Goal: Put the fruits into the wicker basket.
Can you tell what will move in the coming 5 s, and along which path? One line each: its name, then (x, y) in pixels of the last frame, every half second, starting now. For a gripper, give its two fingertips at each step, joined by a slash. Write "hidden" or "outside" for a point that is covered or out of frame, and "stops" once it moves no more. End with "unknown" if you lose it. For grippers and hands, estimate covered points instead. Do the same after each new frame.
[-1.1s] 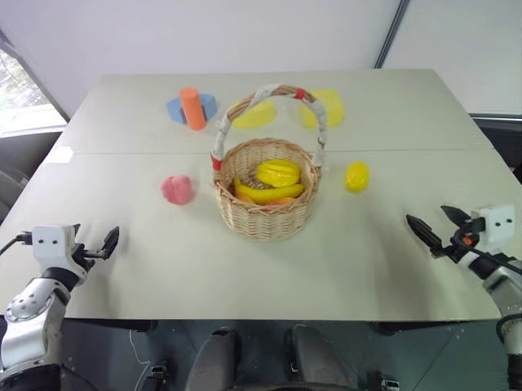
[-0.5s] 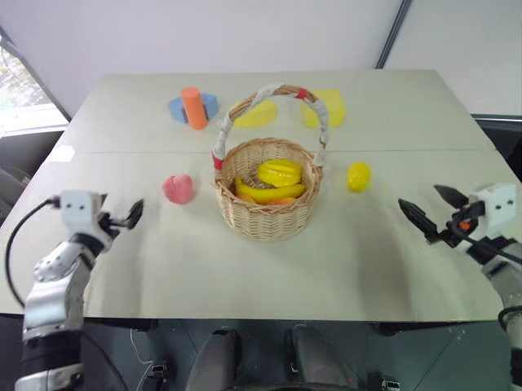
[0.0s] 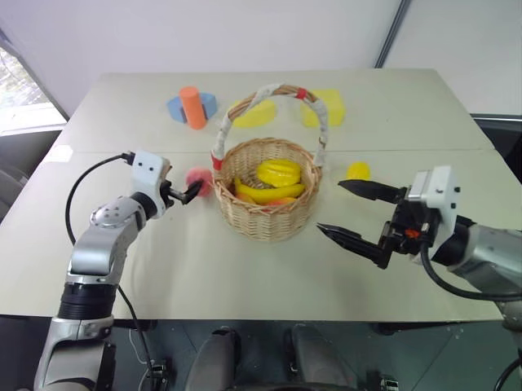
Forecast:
pink peach: (199, 181) (199, 178) (200, 171) (200, 171) (208, 165) (212, 162) (212, 162) (210, 163) (198, 160) (235, 168) (268, 175)
left gripper: (171, 166)/(203, 180) (184, 170)/(212, 187) (186, 178)/(201, 187) (175, 177)/(202, 187) (179, 164)/(210, 174) (189, 165)/(214, 180) (186, 155)/(214, 169) (198, 157)/(218, 175) (188, 157)/(210, 165) (228, 157)/(248, 177) (239, 162)/(259, 191)
right gripper: (338, 183)/(316, 224) (324, 183)/(303, 224) (319, 182)/(298, 223) (316, 179)/(295, 222) (312, 169)/(290, 214) (310, 167)/(288, 212) (310, 165)/(288, 210) (308, 163)/(286, 209) (308, 166)/(285, 212) (320, 162)/(298, 205) (346, 158)/(320, 188)

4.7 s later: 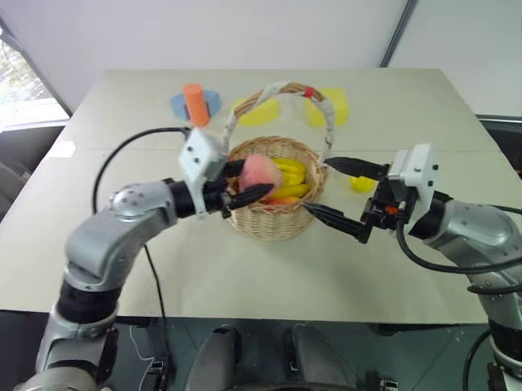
pink peach: (260, 175) (274, 175) (279, 175) (279, 175) (275, 176) (277, 175) (273, 175) (259, 171) (343, 140) (404, 130) (405, 136)
yellow lemon: (358, 177) (358, 177) (358, 177) (366, 168) (342, 167) (287, 182) (260, 193) (272, 190) (361, 156) (420, 145) (424, 150)
wicker basket: (269, 173) (269, 173) (269, 173) (269, 173) (269, 173) (269, 173) (269, 173) (276, 169) (371, 142) (430, 134) (430, 139)
left gripper: (254, 160)/(274, 187) (228, 163)/(249, 194) (219, 166)/(240, 201) (223, 167)/(244, 202) (210, 162)/(232, 194) (204, 165)/(226, 196) (209, 166)/(231, 197) (210, 162)/(232, 192) (216, 160)/(240, 187) (221, 158)/(245, 184) (199, 169)/(224, 191)
right gripper: (323, 160)/(302, 204) (361, 156)/(332, 178) (372, 160)/(345, 171) (376, 161)/(355, 169) (351, 161)/(332, 179) (315, 157)/(294, 187) (319, 144)/(293, 169) (339, 136)/(317, 145) (431, 134)/(419, 137) (504, 130)/(481, 135) (443, 158)/(415, 170)

